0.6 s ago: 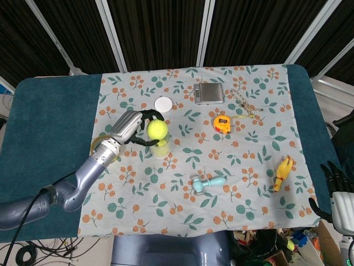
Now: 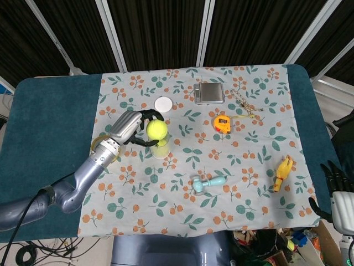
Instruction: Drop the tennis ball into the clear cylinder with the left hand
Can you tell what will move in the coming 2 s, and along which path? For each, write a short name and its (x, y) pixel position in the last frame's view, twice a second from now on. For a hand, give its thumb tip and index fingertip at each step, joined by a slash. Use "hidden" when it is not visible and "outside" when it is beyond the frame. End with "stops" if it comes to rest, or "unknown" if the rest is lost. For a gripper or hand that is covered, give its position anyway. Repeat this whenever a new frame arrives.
yellow tennis ball: (157, 130) (157, 130) (158, 141) stops
left robot hand: (159, 141)/(164, 120) (159, 142)/(164, 121) (154, 147)/(163, 114) (145, 145)/(154, 107) (109, 165)/(115, 127)

